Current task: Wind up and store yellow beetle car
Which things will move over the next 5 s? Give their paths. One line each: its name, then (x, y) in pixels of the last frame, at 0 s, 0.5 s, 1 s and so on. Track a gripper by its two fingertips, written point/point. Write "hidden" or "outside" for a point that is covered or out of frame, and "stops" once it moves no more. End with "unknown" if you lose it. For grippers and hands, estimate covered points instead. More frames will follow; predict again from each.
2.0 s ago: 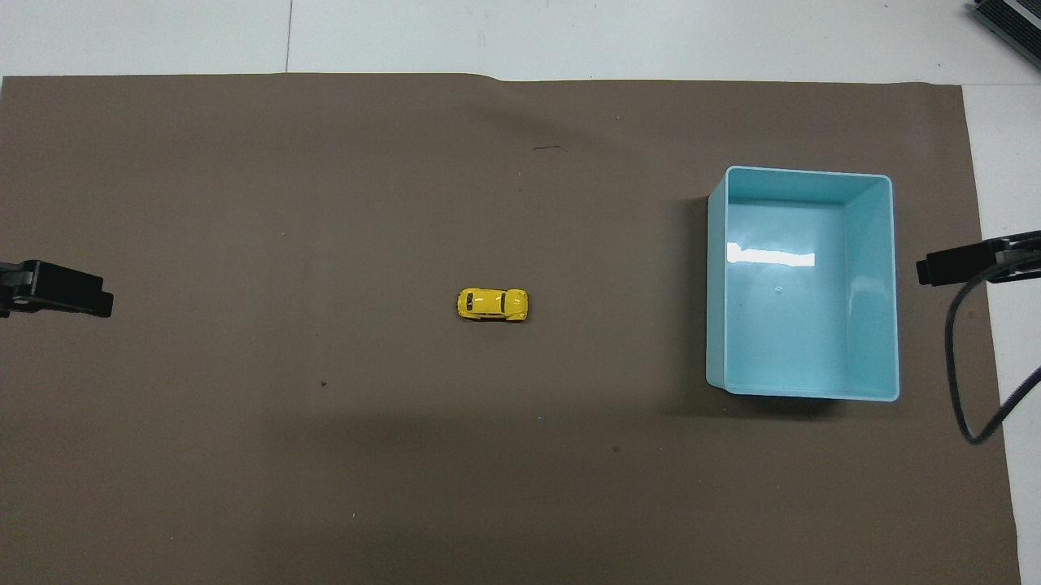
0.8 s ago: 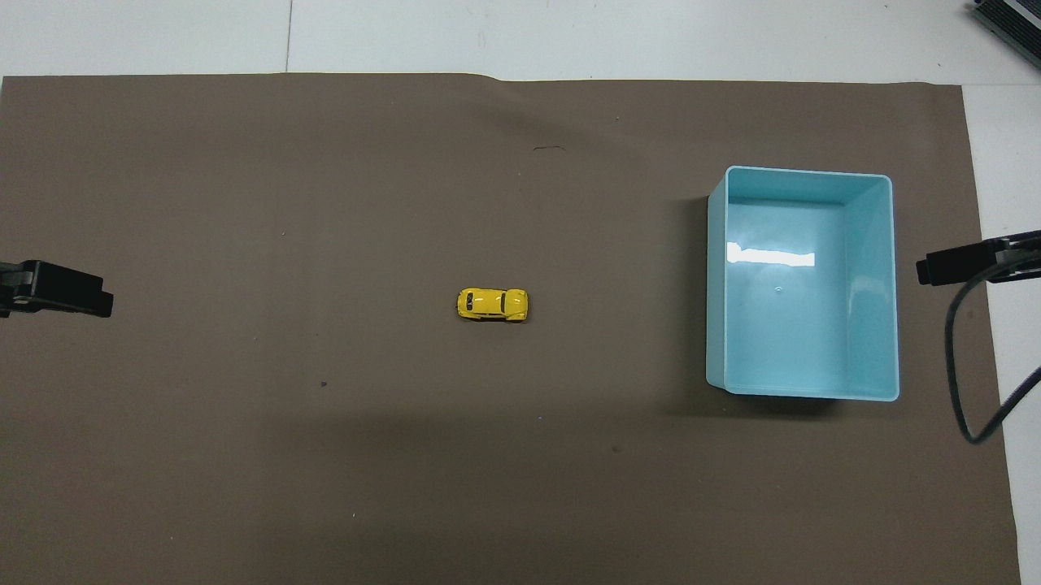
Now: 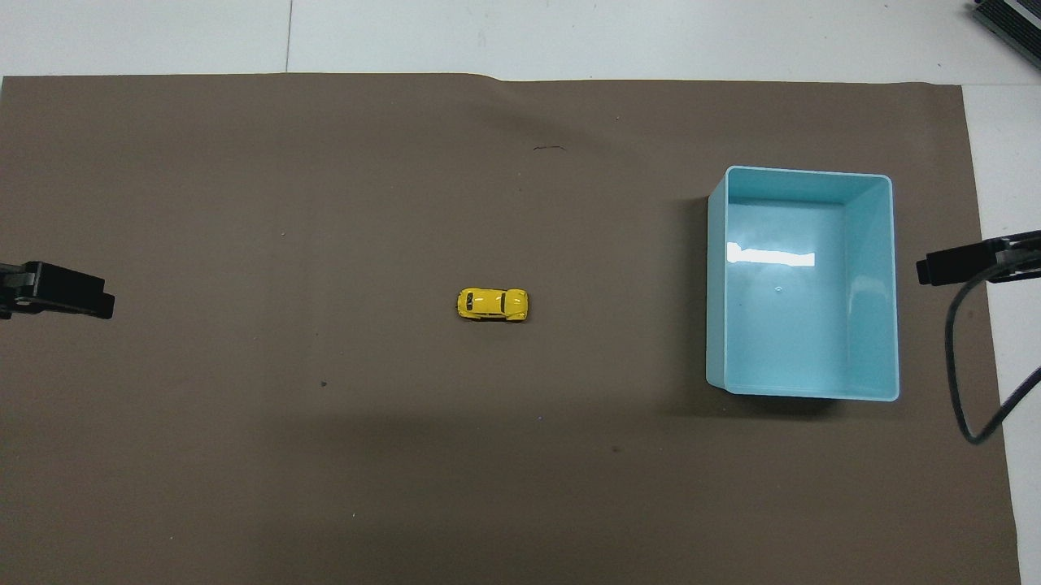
robot's left gripper: (101, 307)/(4, 308) (101, 301)/(5, 303) (98, 289)/(0, 309) (142, 288)/(54, 331) (243, 272)/(182, 331) (317, 256)/(288, 323) (390, 252)/(388, 317) (423, 261)/(430, 322) (436, 253)/(446, 314) (488, 282)/(498, 338) (487, 281)/(499, 336)

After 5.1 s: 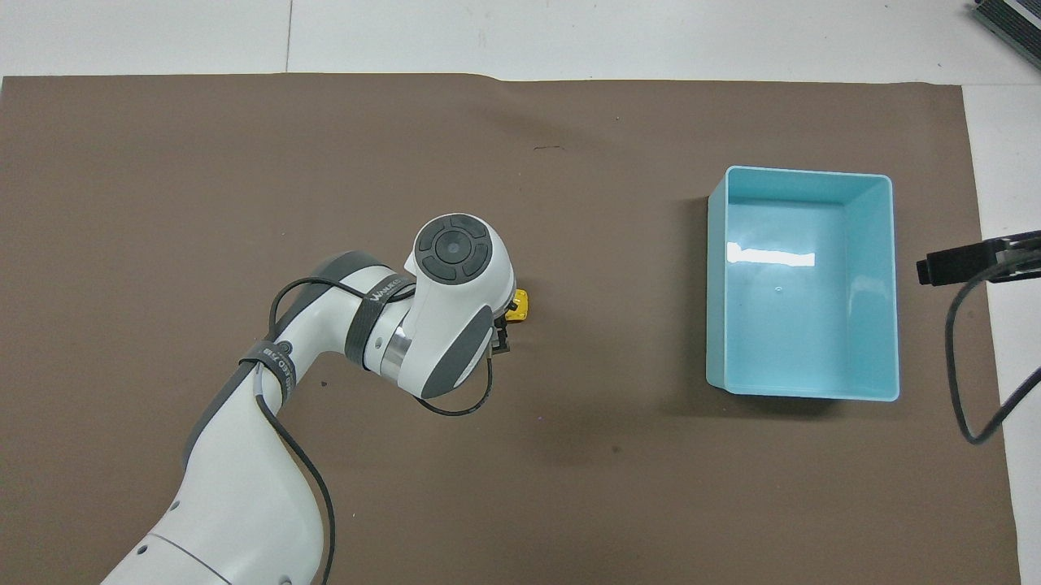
yellow beetle toy car: (493, 304) (493, 304) (492, 304) (485, 303) (462, 298) (437, 294) (416, 291) (403, 289) (490, 280) (638, 265) (669, 258)
robot's left gripper: (487, 283)/(498, 334) (488, 284)/(497, 327) (489, 291)/(494, 314) (478, 289)/(483, 312) (458, 284)/(462, 307) (430, 279)/(435, 302) (407, 275)/(411, 298) (393, 270)/(399, 300) (363, 237)/(373, 293) (361, 235)/(370, 292) (354, 222)/(360, 282)

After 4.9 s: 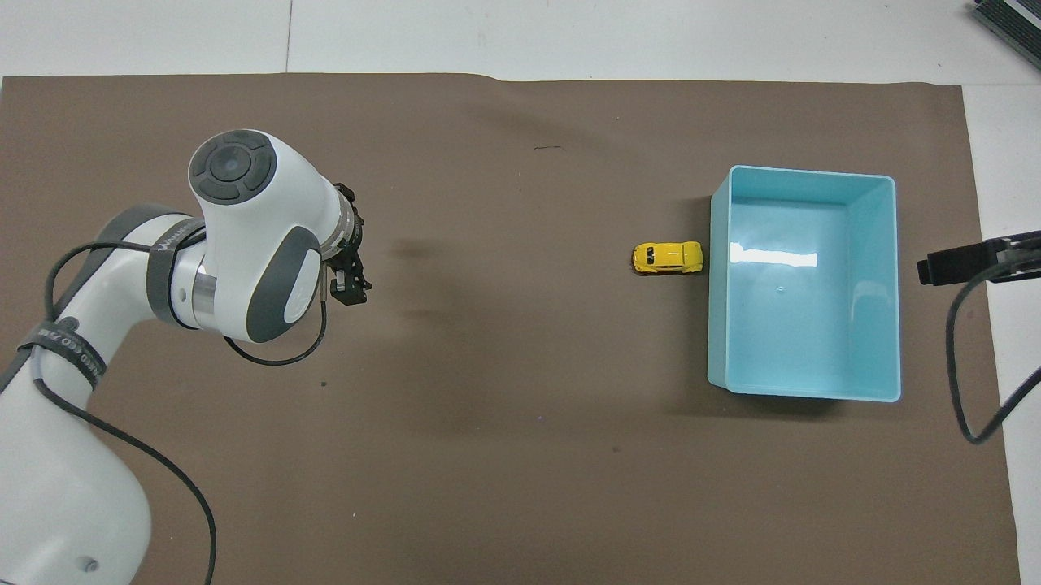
robot's left gripper: (355, 225)/(362, 284) (351, 207)/(348, 270) (288, 196)/(265, 261) (250, 200)/(206, 258) (226, 233)/(156, 267) (192, 269)/(111, 274) (147, 296)/(53, 299) (140, 300)/(45, 303) (139, 301)/(44, 303) (137, 321)/(42, 323) (130, 322)/(35, 324)
robot's right gripper: (1022, 260)/(929, 271) outside/(949, 270) (1015, 263)/(925, 280) (970, 248)/(895, 299) (945, 235)/(894, 308) (845, 214)/(824, 290) (772, 199)/(768, 270) (745, 193)/(743, 261) (721, 183)/(720, 247) (706, 178)/(705, 239) (683, 198)/(683, 256)

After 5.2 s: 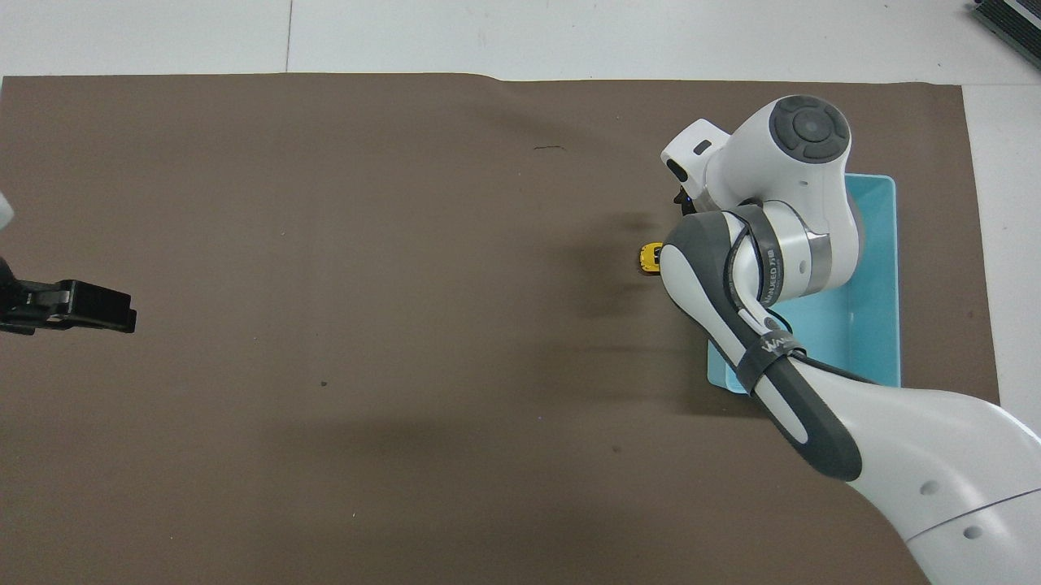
yellow beetle toy car: (675, 257) (675, 257) (675, 257) (675, 257) (672, 257) (667, 252) (664, 243) (671, 235) (723, 236) (778, 257) (793, 283)
robot's right gripper: (681, 202)/(681, 259) (677, 214)/(677, 269) (674, 227)/(677, 274) (673, 236)/(675, 268) (670, 241)/(672, 266) (663, 236)/(665, 262) (667, 221)/(669, 249) (665, 216)/(667, 245) (732, 215)/(732, 245) (779, 243)/(781, 272) (796, 266)/(797, 295)

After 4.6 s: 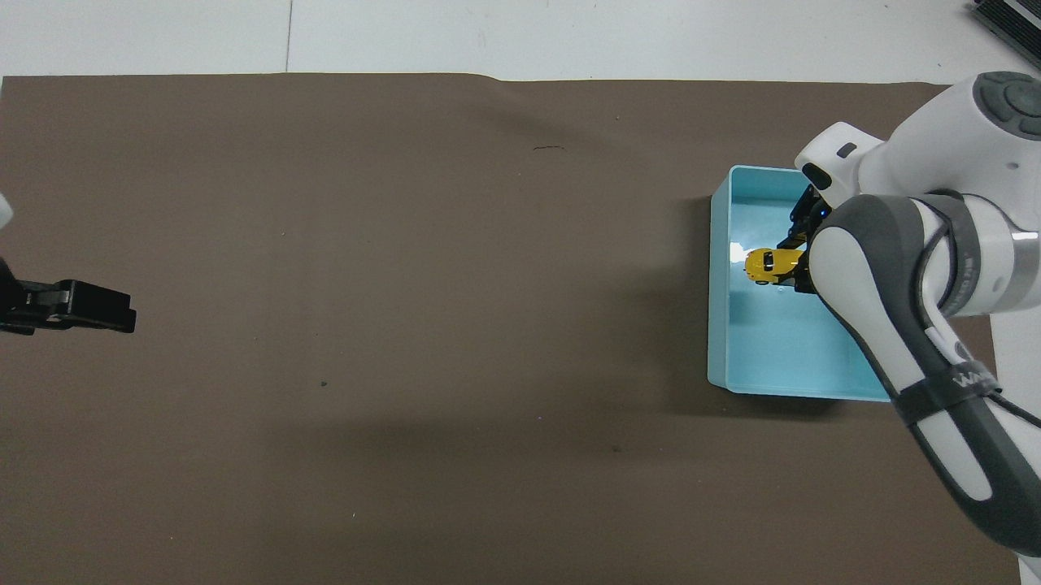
yellow beetle toy car: (782, 265) (795, 288) (796, 295) (796, 301) stops
robot's right gripper: (784, 249)/(785, 278) (798, 271)/(799, 300) (806, 281)/(807, 309) (795, 285)/(796, 312) (787, 285)/(789, 311) (787, 285)/(788, 311) (792, 260)/(795, 316) (805, 237)/(809, 297) (815, 215)/(817, 278) (811, 197)/(810, 262) (826, 184)/(822, 253)

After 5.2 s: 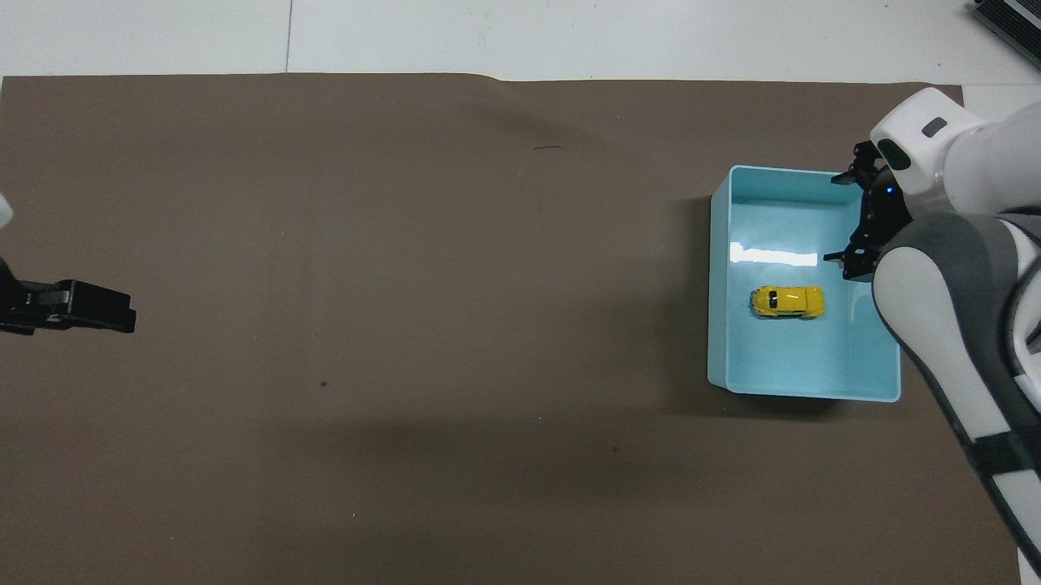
robot's right gripper: (839, 184)/(832, 254) (863, 196)/(845, 269) (879, 200)/(849, 271) (907, 216)/(866, 284) (954, 228)/(888, 277) (964, 247)/(889, 278) (1002, 270)/(919, 278) (1013, 283)/(926, 279) stops

